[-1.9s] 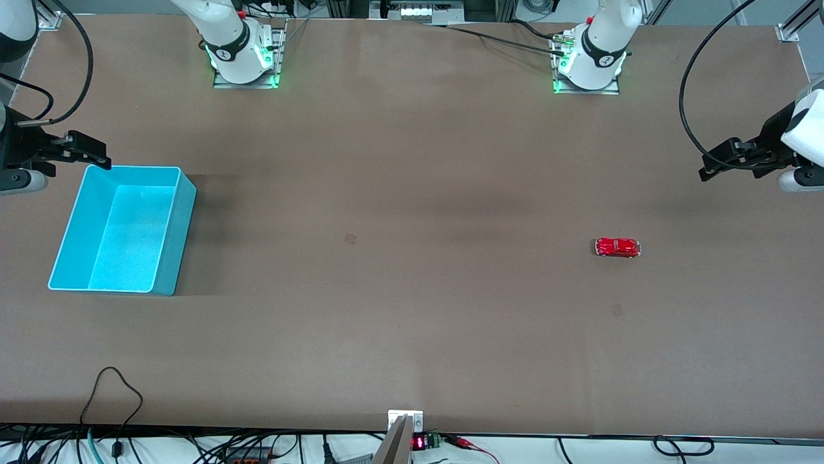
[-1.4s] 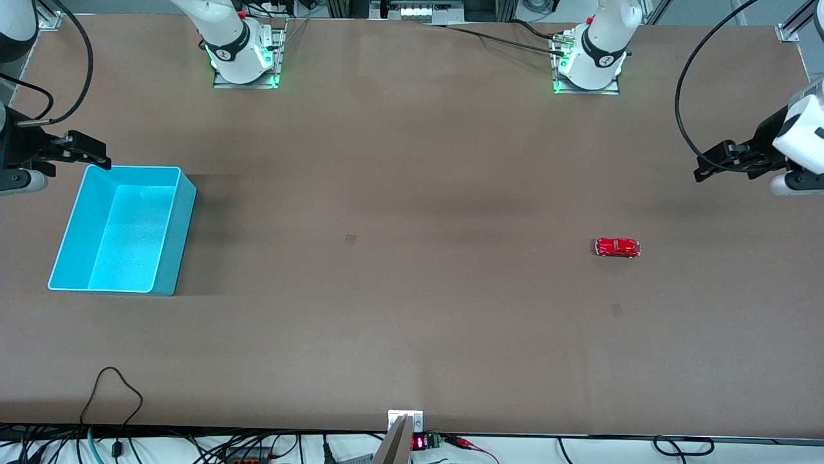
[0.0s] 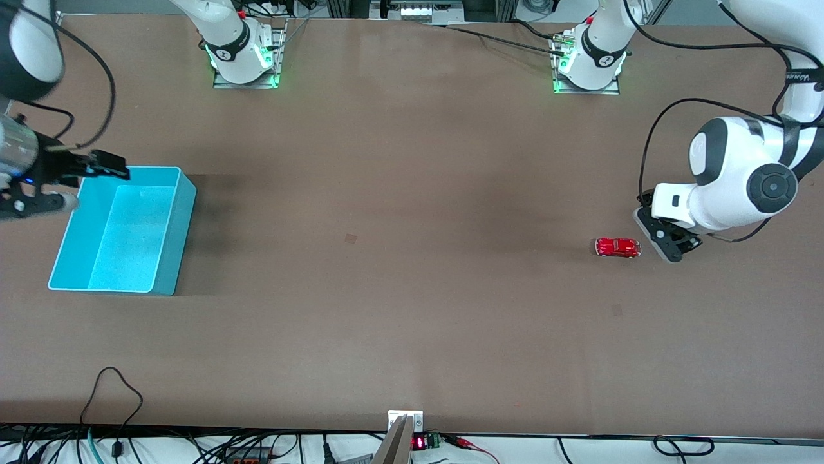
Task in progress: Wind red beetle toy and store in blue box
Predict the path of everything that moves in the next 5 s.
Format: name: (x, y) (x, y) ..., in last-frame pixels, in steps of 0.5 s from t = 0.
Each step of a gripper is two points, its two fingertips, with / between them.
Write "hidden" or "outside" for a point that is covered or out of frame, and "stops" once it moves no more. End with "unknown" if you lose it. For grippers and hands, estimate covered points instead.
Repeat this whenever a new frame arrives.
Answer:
red beetle toy car: (617, 247) (617, 247) (617, 247) (617, 247) (617, 247) (617, 246) (635, 245) (656, 242) (647, 240) (559, 234) (427, 224)
robot's left gripper: (639, 210)/(663, 240) (637, 225)/(643, 260) (628, 227)/(632, 259) (623, 228)/(627, 259) (620, 234)/(623, 256) (620, 238)/(622, 253) (635, 238)/(639, 252) (664, 234)/(666, 249) (669, 221)/(668, 252) (663, 200)/(661, 239) (629, 205)/(646, 243)
robot's right gripper: (78, 181)/(125, 175) (95, 185)/(139, 178) stops

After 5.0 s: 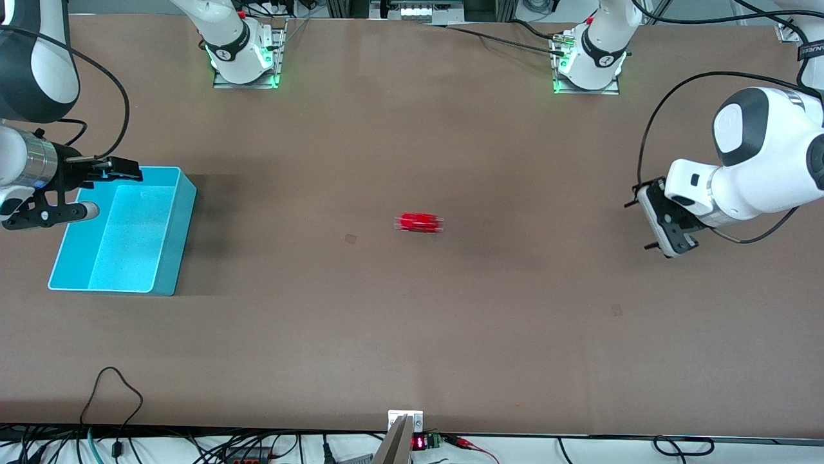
red beetle toy car: (420, 223) (322, 214) (264, 208) (249, 208) (243, 208) (243, 208) (243, 208) (243, 210) (224, 221) (164, 229) (128, 228)
robot's left gripper: (629, 207)/(647, 245) (647, 232)/(685, 257) (689, 236)/(737, 244) (717, 216)/(763, 218) (718, 194)/(765, 193) (710, 190)/(756, 189) (707, 187)/(754, 186) (707, 187)/(754, 186) (692, 186)/(740, 186) (702, 186)/(749, 185) (702, 186)/(749, 185)
robot's right gripper: (95, 183)/(139, 176) (102, 183)/(144, 176) (120, 175)/(160, 168) (163, 180)/(193, 157) (203, 192)/(221, 163) (221, 209)/(233, 180) (235, 216)/(245, 187) (241, 211)/(244, 199) (225, 222)/(231, 210) (145, 236)/(161, 227) (113, 219)/(129, 218)

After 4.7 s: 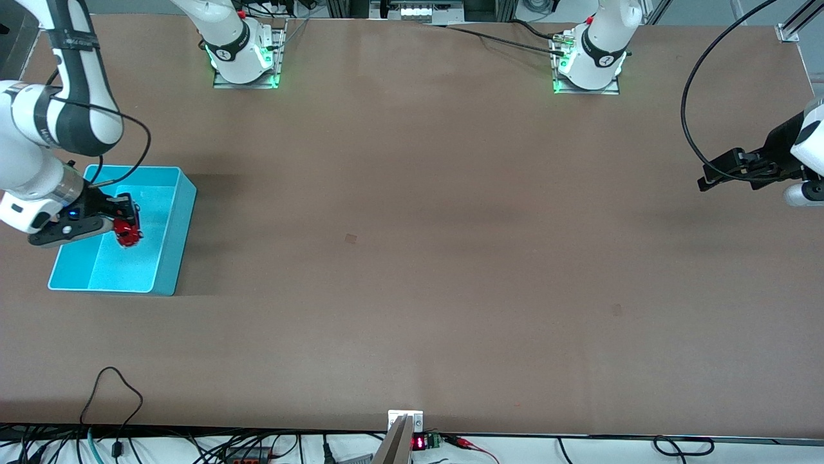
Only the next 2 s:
robot's right gripper: (116, 226)/(133, 221) (113, 220)/(128, 219) (120, 221)/(136, 222) (92, 228)/(130, 227) (42, 182)/(94, 174)

